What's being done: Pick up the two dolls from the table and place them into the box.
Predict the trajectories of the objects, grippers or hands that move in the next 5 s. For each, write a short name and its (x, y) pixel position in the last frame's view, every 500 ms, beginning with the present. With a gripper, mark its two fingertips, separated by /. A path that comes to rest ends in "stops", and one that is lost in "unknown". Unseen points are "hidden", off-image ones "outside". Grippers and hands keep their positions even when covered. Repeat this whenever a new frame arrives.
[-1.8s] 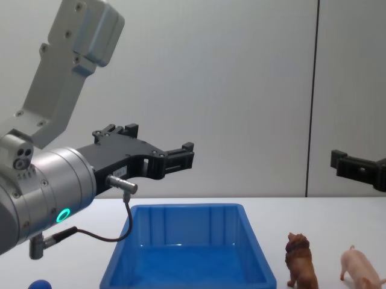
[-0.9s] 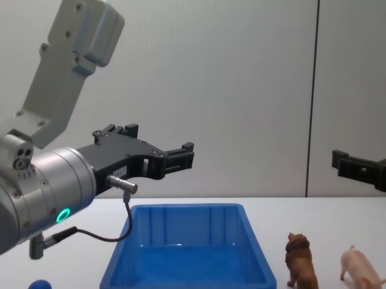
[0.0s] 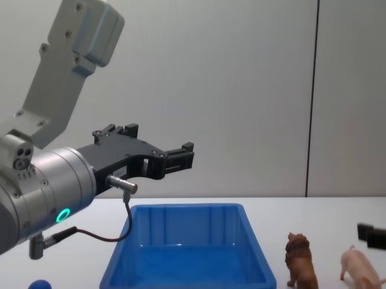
pink toy pig: (361, 272) (361, 272) (361, 272) (350, 250) (332, 214) (314, 178) (258, 205) (189, 262) (175, 267) (161, 272) (158, 273)
robot's right gripper: (360, 233)/outside (350, 274)/outside outside/(381, 279) (346, 285)/(368, 280) (349, 251)/(366, 248) (321, 188)/(337, 184) (260, 167)/(276, 164) (212, 187)/(243, 182) (234, 189)/(274, 179) (274, 209)/(315, 200) (285, 240)/(325, 233)

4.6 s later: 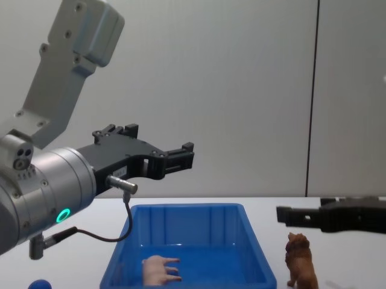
pink toy pig: (158, 273) (158, 273) (158, 273) (158, 273) (158, 273) (158, 273) (150, 274) (147, 274) stops
brown toy lion: (301, 264) (301, 261) (301, 258) (302, 255) (288, 212) (249, 187) (206, 243) (189, 266) stops
robot's left gripper: (136, 132)/(187, 151) (136, 132)/(187, 151) (136, 132)/(187, 151) (136, 132)/(187, 151) (136, 132)/(187, 151) (136, 132)/(187, 151) (136, 132)/(187, 151) (136, 132)/(187, 151) (134, 133)/(186, 152) (98, 144)/(151, 166) (35, 183)/(92, 209)
robot's right gripper: (279, 216)/(319, 206) (284, 245)/(324, 238) (280, 258)/(308, 255) (281, 248)/(299, 246) (268, 197)/(286, 194) (230, 173)/(247, 171) (205, 186)/(239, 184) (237, 182)/(275, 180) (274, 189)/(311, 186) (286, 191)/(323, 188) (290, 192)/(327, 188)

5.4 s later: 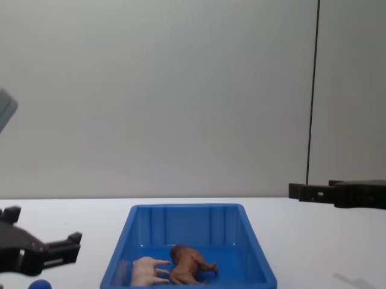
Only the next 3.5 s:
blue toy figure: (40, 287) (40, 287) (40, 287) (41, 287) (56, 245) (82, 217) (153, 245) (224, 273)
robot's left gripper: (17, 215)/(74, 240) (12, 258)/(69, 280) (12, 284)/outside outside (33, 270)/(59, 280) (78, 196)/(98, 205) (144, 158)/(174, 172) (183, 138)/(228, 162)

